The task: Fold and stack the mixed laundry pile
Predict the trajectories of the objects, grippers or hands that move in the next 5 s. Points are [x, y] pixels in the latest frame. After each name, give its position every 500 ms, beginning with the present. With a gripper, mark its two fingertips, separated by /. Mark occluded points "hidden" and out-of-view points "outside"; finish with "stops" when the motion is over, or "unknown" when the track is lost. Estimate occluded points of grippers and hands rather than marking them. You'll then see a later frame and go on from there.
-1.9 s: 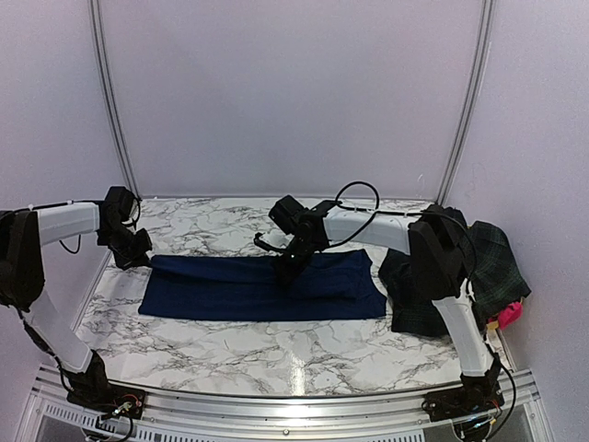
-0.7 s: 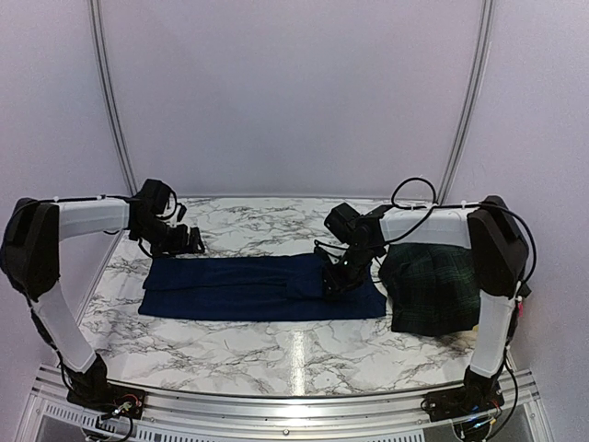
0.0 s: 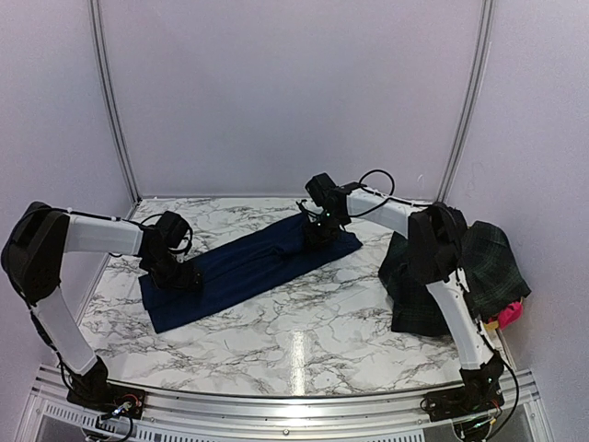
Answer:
navy blue printed T-shirt: [247, 271] [247, 273] [247, 273] [254, 296] [260, 304] [262, 301] [274, 285] [282, 291] [292, 302] stops
robot's left gripper: [171, 286]/[201, 288] [176, 252]/[209, 258] [194, 289]/[214, 304] [262, 334]/[283, 353] [233, 266]/[261, 273] [213, 278]/[236, 286] [236, 309]/[247, 319] [262, 339]/[269, 349] [267, 333]/[287, 345] [226, 365]/[246, 370] [236, 379]/[250, 380]
robot's right gripper: [308, 245]/[319, 242] [322, 229]/[337, 226] [326, 244]/[340, 243] [338, 246]/[352, 245] [316, 248]/[323, 248] [318, 254]/[322, 254] [314, 231]/[319, 230] [325, 208]/[334, 208] [344, 256]/[353, 256] [340, 359]/[349, 357] [335, 380]/[345, 379]

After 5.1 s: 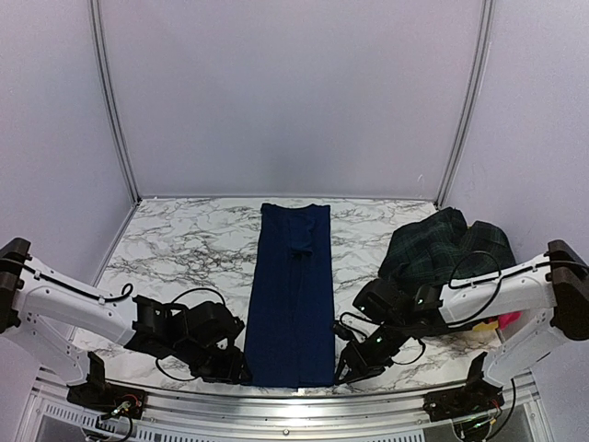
navy blue printed T-shirt: [292, 302] [292, 302] [292, 303] [294, 293] [294, 273] [294, 263] stops
robot's left gripper: [238, 380]/[251, 380] [246, 385]/[256, 386] [254, 388]/[254, 388] [262, 368]/[262, 368] [264, 296]/[264, 296] [264, 253]/[264, 253] [265, 248]/[265, 248] [254, 252]/[267, 249] [240, 240]/[258, 235] [264, 254]/[273, 251] [260, 261]/[276, 254]
robot's right gripper: [334, 382]/[345, 381] [326, 385]/[335, 384] [329, 385]/[329, 385] [328, 371]/[329, 371] [329, 300]/[329, 300] [326, 258]/[326, 258] [325, 251]/[325, 251] [325, 253]/[334, 254] [329, 238]/[338, 240] [311, 264]/[318, 267] [310, 261]/[317, 265]

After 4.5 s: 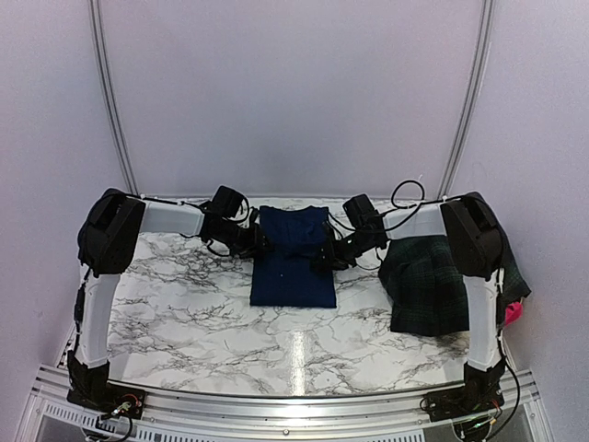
navy blue printed T-shirt: [294, 259] [294, 259] [293, 259] [291, 259] [291, 260] [290, 265] [289, 272] [288, 279] [287, 275] [286, 275] [284, 281]
robot's left gripper: [263, 253]/[273, 249] [265, 265]/[281, 258] [271, 303]/[283, 292] [235, 298]/[247, 287] [234, 305]/[249, 301] [244, 303]/[256, 301] [250, 302]/[254, 302] [251, 321]/[251, 321] [246, 271]/[246, 271] [250, 271]/[250, 271] [239, 270]/[239, 270]
robot's right gripper: [312, 264]/[320, 267] [307, 266]/[314, 269] [308, 306]/[314, 312] [330, 300]/[338, 305] [342, 303]/[353, 305] [326, 297]/[336, 299] [322, 304]/[325, 305] [334, 317]/[334, 317] [330, 266]/[330, 266] [317, 270]/[318, 270] [326, 273]/[326, 273]

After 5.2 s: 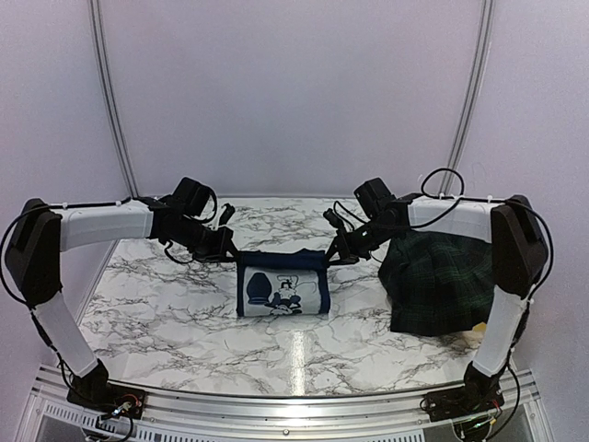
navy blue printed T-shirt: [283, 284] [284, 272] [285, 273] [285, 273] [285, 273] [285, 272] [281, 268] stops
robot's left gripper: [238, 258]/[238, 258] [246, 241]/[246, 241] [222, 242]/[246, 234] [207, 232]/[231, 218] [229, 213]/[252, 199] [266, 253]/[287, 243] [252, 241]/[271, 226] [268, 262]/[288, 247] [243, 276]/[259, 259] [269, 253]/[287, 269] [298, 284]/[304, 303]
robot's right gripper: [324, 263]/[324, 263] [325, 248]/[325, 248] [327, 241]/[341, 245] [338, 237]/[352, 241] [329, 243]/[342, 249] [295, 252]/[303, 256] [313, 232]/[320, 240] [287, 239]/[295, 249] [302, 272]/[309, 283] [324, 256]/[332, 268] [330, 271]/[341, 284]

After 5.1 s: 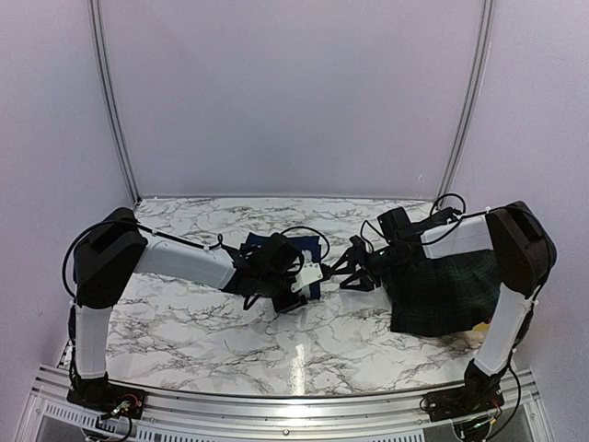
navy blue printed T-shirt: [279, 266] [280, 267] [282, 272] [283, 277] [292, 272] [337, 219] [290, 254] [271, 295] [271, 295] [272, 308] [266, 323]
robot's left gripper: [299, 284]/[305, 303] [308, 289]/[308, 289] [310, 292]/[310, 292] [309, 291]/[309, 291] [267, 251]/[293, 275] [194, 223]/[227, 226] [167, 226]/[200, 224] [158, 235]/[190, 228] [208, 284]/[232, 285] [226, 295]/[236, 294] [212, 266]/[227, 263]
robot's right gripper: [330, 272]/[342, 284] [329, 277]/[343, 292] [316, 259]/[327, 279] [306, 259]/[312, 272] [311, 258]/[311, 258] [338, 197]/[339, 197] [276, 243]/[276, 243] [236, 330]/[245, 304] [279, 236]/[292, 229] [298, 295]/[305, 293] [302, 292]/[312, 291]

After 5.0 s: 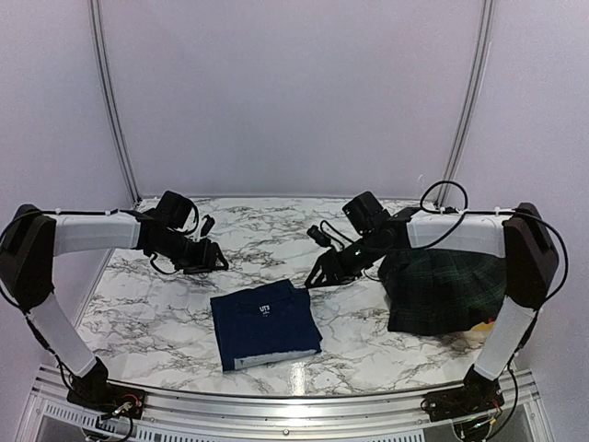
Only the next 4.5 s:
navy blue printed T-shirt: [265, 324] [267, 323] [272, 320] [272, 320] [272, 319] [271, 318] [269, 313] [274, 307] [269, 295] [264, 294]
robot's left gripper: [212, 269]/[227, 267] [228, 298]/[237, 296] [229, 265]/[242, 262] [241, 269]/[250, 268] [246, 278]/[248, 278] [246, 277]/[246, 277] [235, 261]/[235, 261] [232, 272]/[232, 272] [221, 268]/[221, 268] [190, 218]/[221, 218]
robot's right gripper: [305, 287]/[315, 286] [308, 295]/[318, 294] [320, 295]/[331, 295] [321, 299]/[330, 300] [321, 301]/[326, 302] [322, 298]/[322, 298] [314, 281]/[314, 281] [319, 277]/[320, 277] [308, 264]/[314, 264] [325, 199]/[355, 199]

